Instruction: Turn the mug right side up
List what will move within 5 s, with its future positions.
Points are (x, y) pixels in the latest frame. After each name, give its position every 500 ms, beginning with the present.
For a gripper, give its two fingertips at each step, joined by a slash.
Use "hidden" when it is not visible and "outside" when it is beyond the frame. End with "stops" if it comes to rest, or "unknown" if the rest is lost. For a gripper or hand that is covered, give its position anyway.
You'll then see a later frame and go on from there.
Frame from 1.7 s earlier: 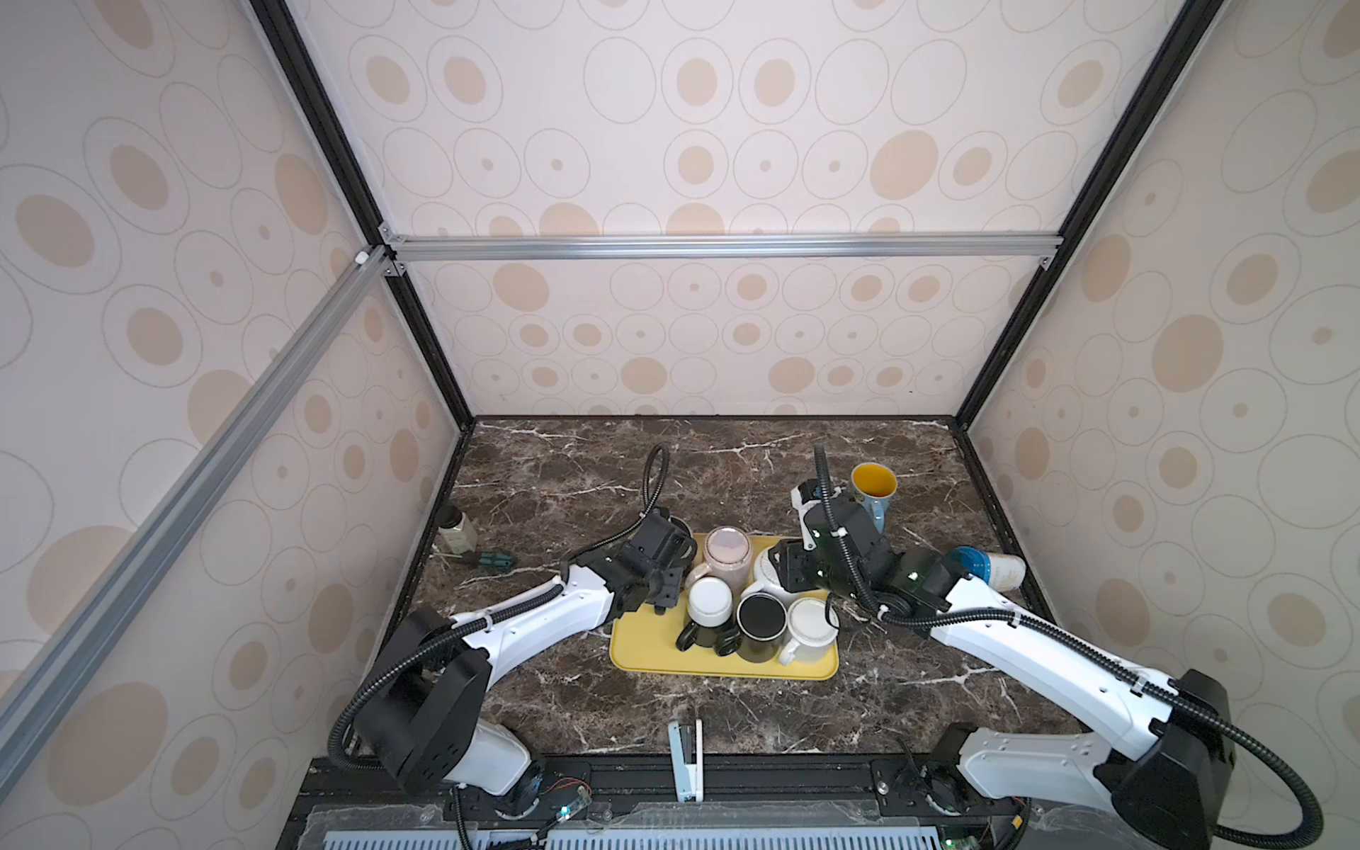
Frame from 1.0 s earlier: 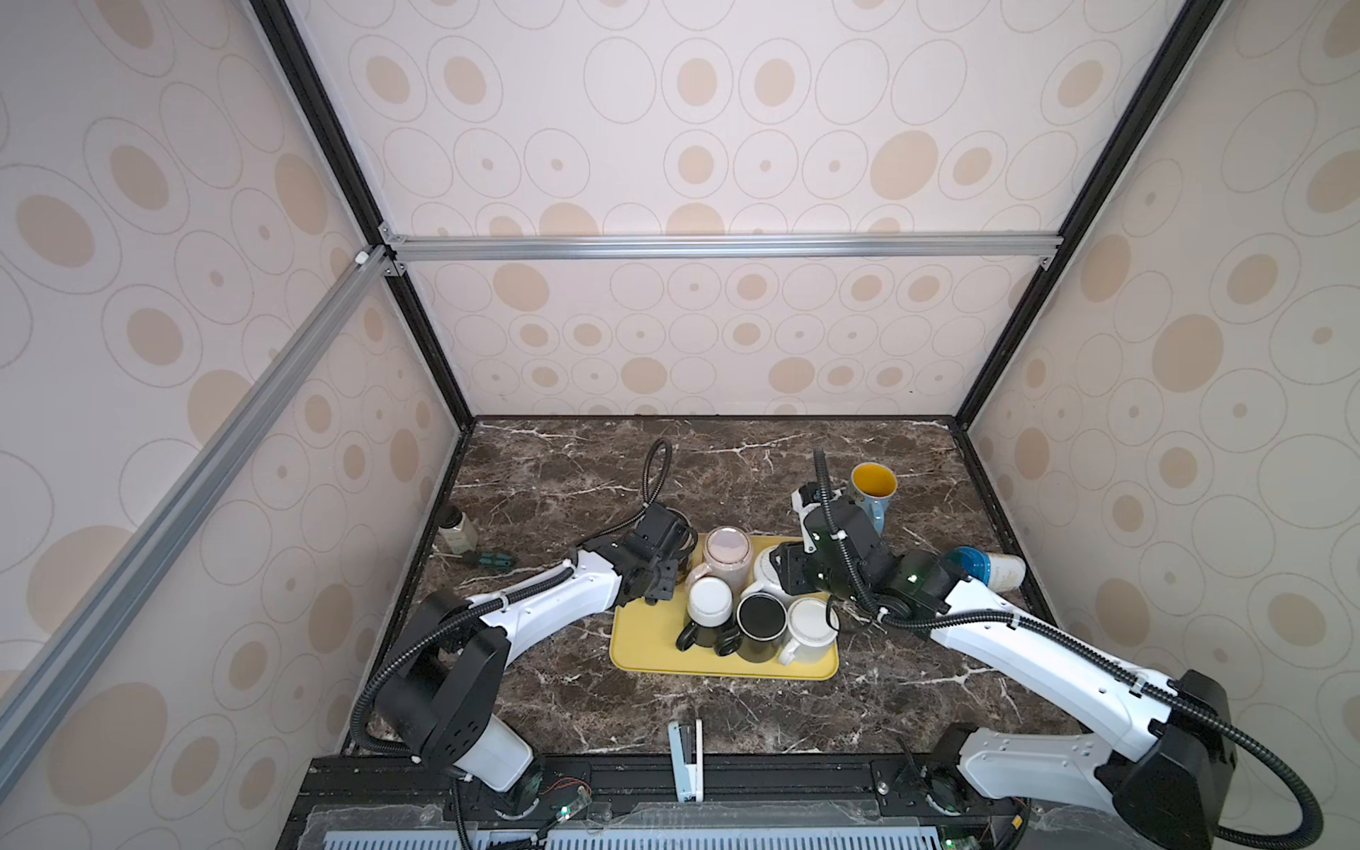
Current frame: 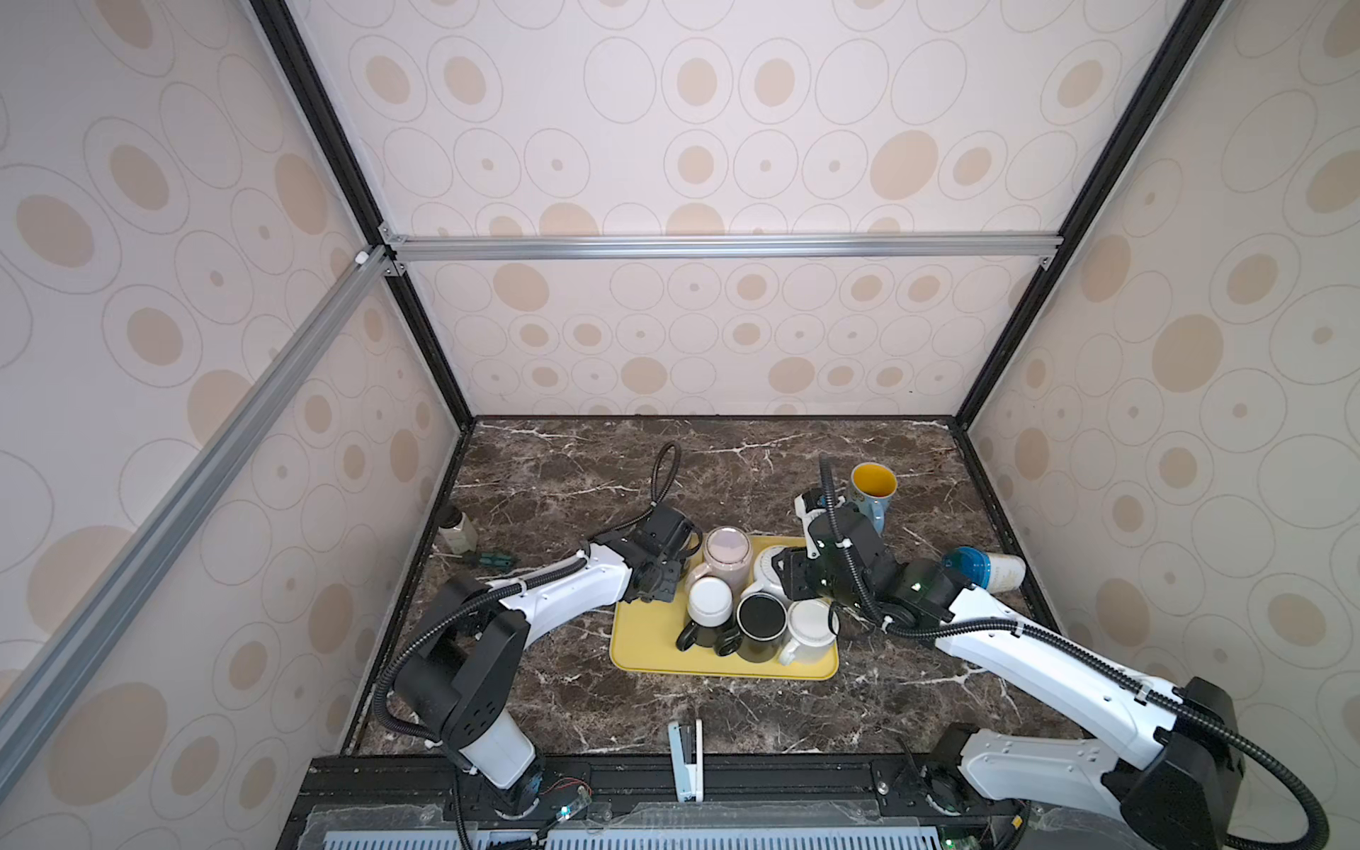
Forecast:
black skull-pattern mug with red interior: (674, 544) (663, 513) (655, 485) (656, 446) (665, 420) (677, 420) (677, 418) (678, 415) (686, 422) (713, 435) (749, 447)
left gripper: (686, 565)/(678, 559) (679, 540)/(671, 534) (675, 517)/(666, 510) (666, 491)/(658, 483) (667, 474)/(660, 465) (679, 473)/(673, 464) (681, 473)/(674, 464) (681, 470)/(675, 461) (692, 477)/(680, 465) (687, 500)/(672, 485) (667, 530)/(656, 511)
right gripper: (778, 576)/(784, 552) (765, 568)/(772, 544) (753, 558)/(762, 535) (749, 543)/(760, 522) (734, 521)/(747, 504) (715, 496)/(727, 481) (703, 476)/(715, 462) (703, 467)/(712, 456) (709, 469)/(716, 461) (730, 476)/(736, 468) (760, 483)/(766, 476)

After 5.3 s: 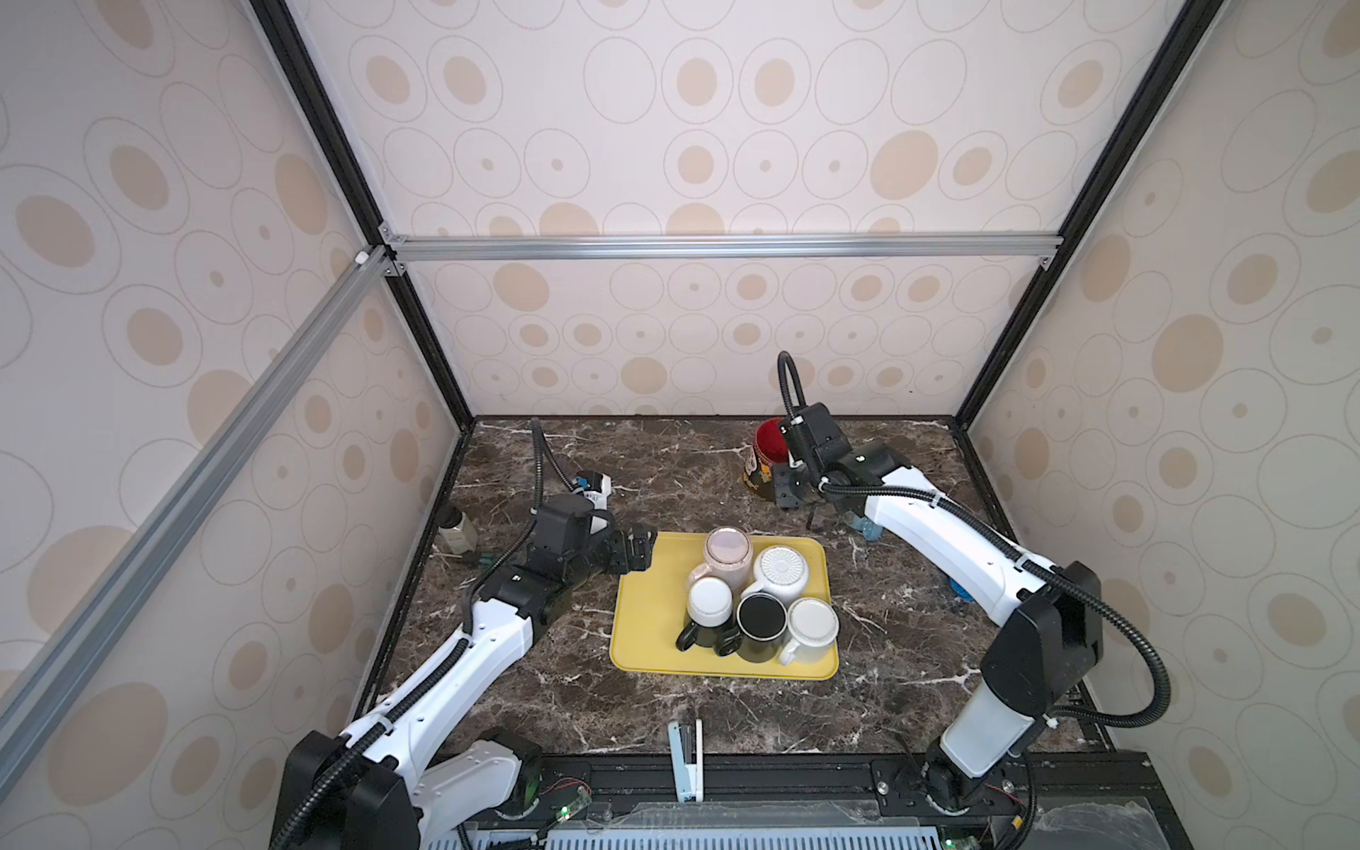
black skull-pattern mug with red interior: (771, 455) (790, 458) (812, 478) (810, 489) stops
left gripper: (655, 548)/(646, 527) (655, 548)/(644, 527) (657, 548)/(646, 525) (659, 550)/(647, 527) (663, 550)/(650, 527) (667, 550)/(652, 529) (661, 550)/(650, 528) (667, 565)/(657, 542) (694, 611)/(681, 590) (698, 637)/(684, 619) (700, 636)/(687, 621)
right gripper: (778, 487)/(784, 480) (792, 490)/(800, 483) (808, 508)/(816, 504) (805, 519)/(814, 515) (805, 523)/(814, 518) (805, 527)/(818, 523) (808, 526)/(825, 518) (803, 543)/(816, 526) (793, 570)/(803, 547) stops

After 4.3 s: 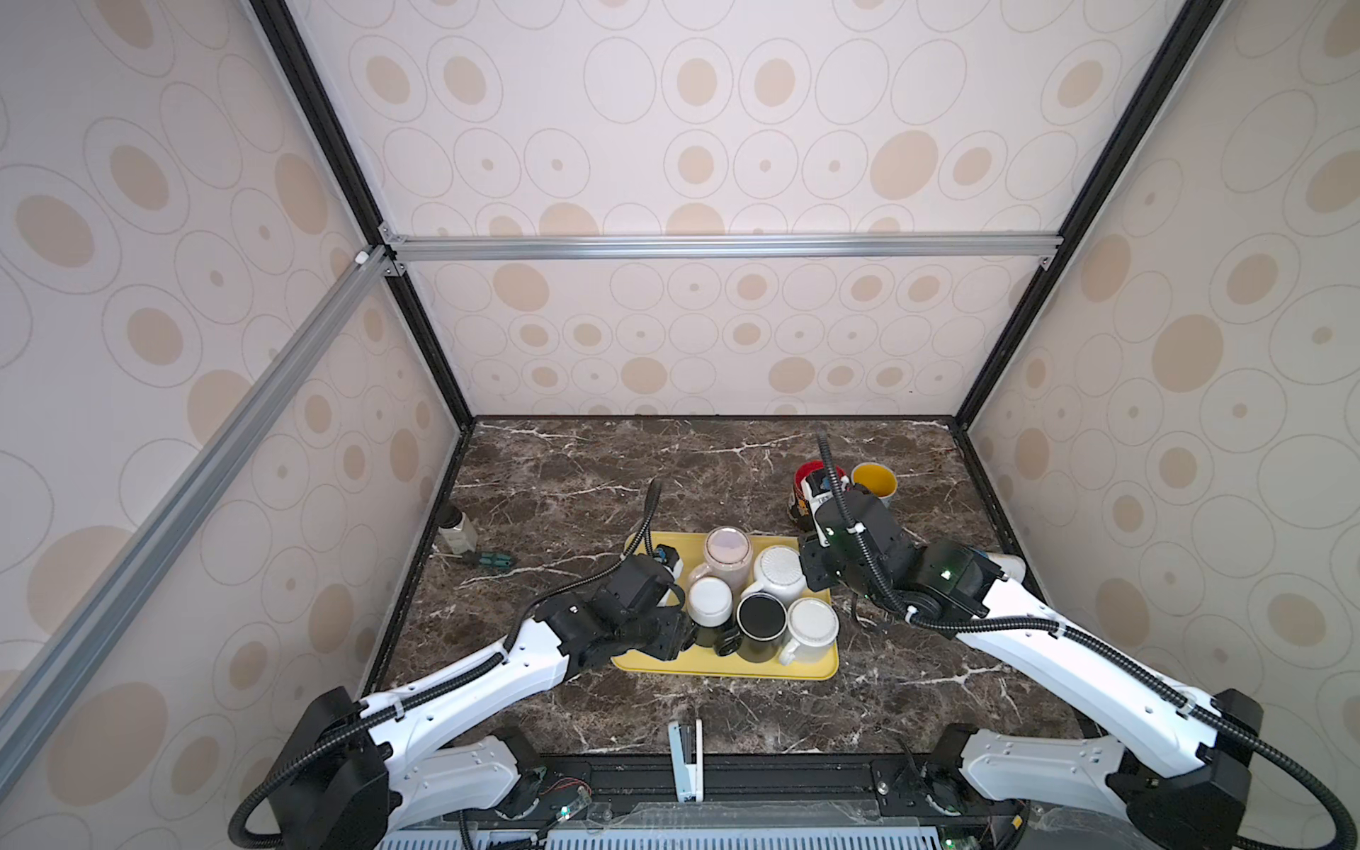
black mug with white base: (708, 612) (709, 610) (710, 608) (712, 606) (704, 605) (696, 604) (688, 603) (699, 525) (710, 473) (717, 456) (715, 441)
left gripper: (697, 637)/(682, 618) (699, 637)/(686, 621) (701, 636)/(689, 623) (703, 635)/(693, 625) (696, 637)/(686, 628) (688, 640)/(679, 632) (680, 642)/(672, 635) (695, 566)/(687, 558) (708, 516)/(699, 508) (714, 501)/(707, 493) (713, 504)/(702, 492)
right gripper: (803, 574)/(812, 550) (800, 574)/(809, 551) (797, 575)/(806, 552) (795, 576)/(803, 552) (790, 575)/(798, 552) (785, 574)/(793, 551) (780, 574)/(788, 550) (783, 554)/(793, 532) (756, 536)/(768, 518) (730, 513)/(740, 501) (727, 487)/(734, 478)

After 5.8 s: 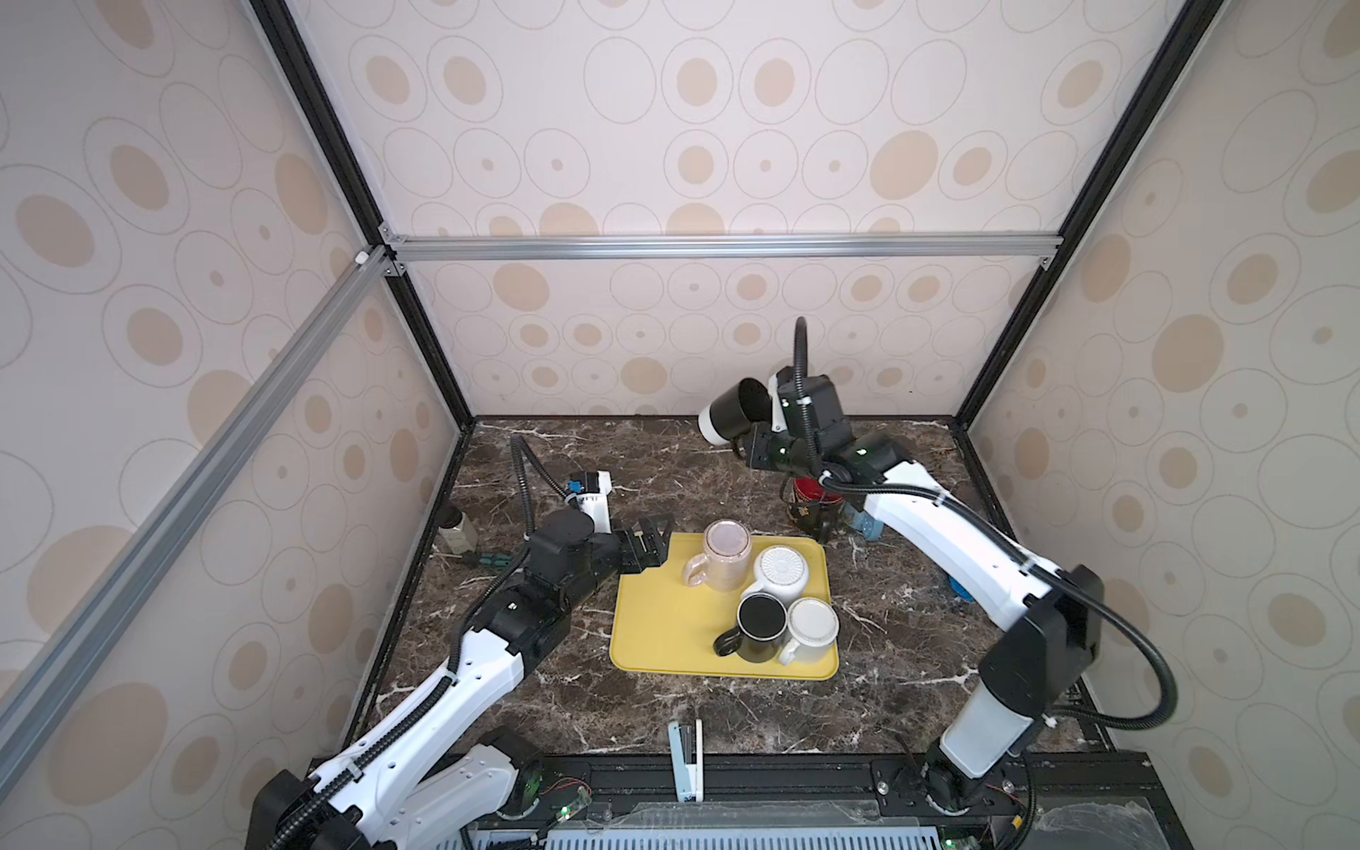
black mug with white base: (735, 412) (753, 453) (760, 473) (762, 485) (753, 486) (744, 482) (752, 486) (764, 494) stops
left gripper: (674, 535)/(661, 516) (675, 537)/(664, 518) (677, 543)/(663, 526) (678, 547)/(661, 534) (678, 550)/(661, 537) (678, 552)/(661, 539) (677, 554)/(661, 541) (678, 557)/(663, 543) (692, 565)/(677, 550) (715, 576)/(701, 559) (716, 583)/(703, 566)
right gripper: (748, 453)/(754, 444) (752, 486)/(760, 481) (755, 506)/(763, 501) (755, 519)/(764, 515) (751, 521)/(759, 517) (743, 519)/(755, 514) (745, 524)/(759, 512) (754, 545)/(768, 525) (762, 576)/(773, 550) stops

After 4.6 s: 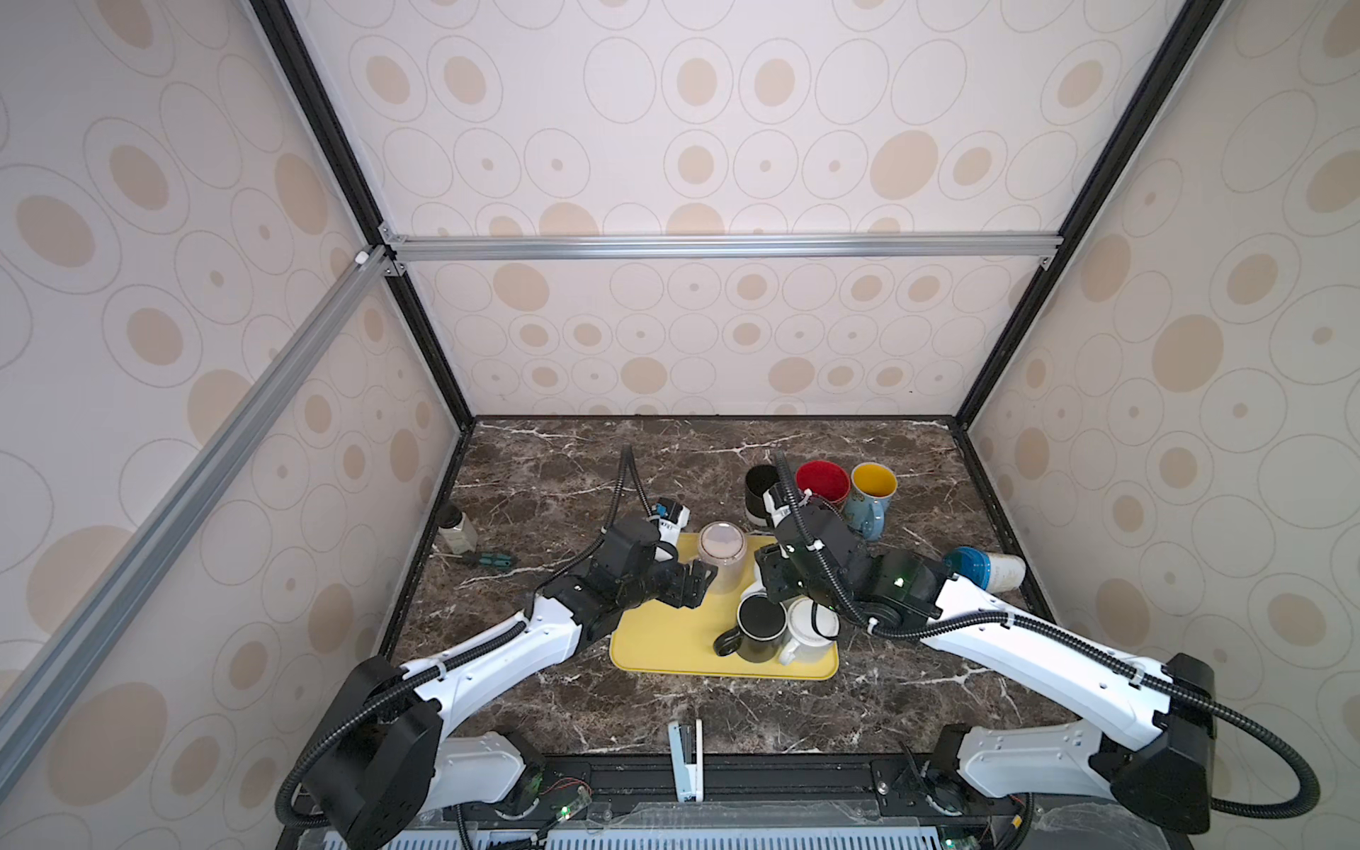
iridescent pink mug: (720, 557) (724, 557) (726, 557) (728, 555) (731, 553) (731, 548) (727, 546) (716, 548) (710, 519) (704, 491) (699, 465)
left gripper: (716, 578)/(703, 561) (716, 585)/(703, 568) (718, 588)/(705, 571) (718, 587)/(706, 572) (718, 583)/(707, 572) (718, 578)/(710, 569) (718, 578)/(710, 569) (710, 580)/(701, 572) (703, 554)/(694, 545) (696, 527)/(688, 518) (689, 504)/(681, 496)
right gripper: (761, 578)/(771, 552) (761, 578)/(771, 552) (761, 578)/(771, 552) (761, 578)/(771, 552) (761, 578)/(771, 552) (761, 578)/(771, 552) (765, 582)/(776, 557) (759, 578)/(769, 552) (754, 564)/(765, 542) (749, 549)/(762, 531) (741, 535)/(754, 519)

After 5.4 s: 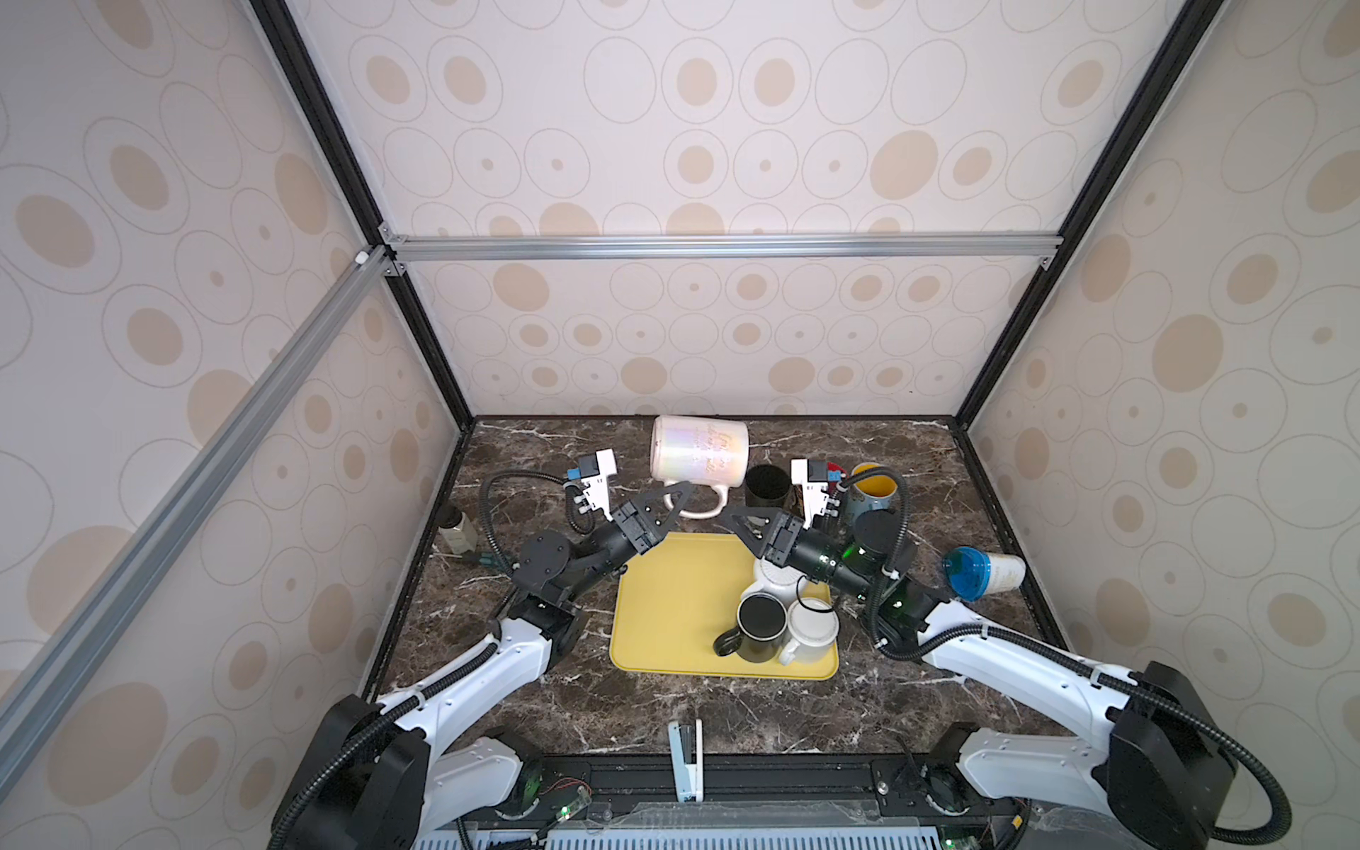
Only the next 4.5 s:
iridescent pink mug: (699, 455) (703, 457) (706, 455) (706, 454) (709, 459) (719, 469) (717, 458) (710, 465) (706, 477) (709, 484)
left gripper: (684, 499)/(676, 491) (691, 499)/(682, 491) (695, 497)/(686, 488) (698, 499)/(688, 487) (688, 510)/(676, 493) (670, 533)/(659, 512) (669, 544)/(655, 525) stops

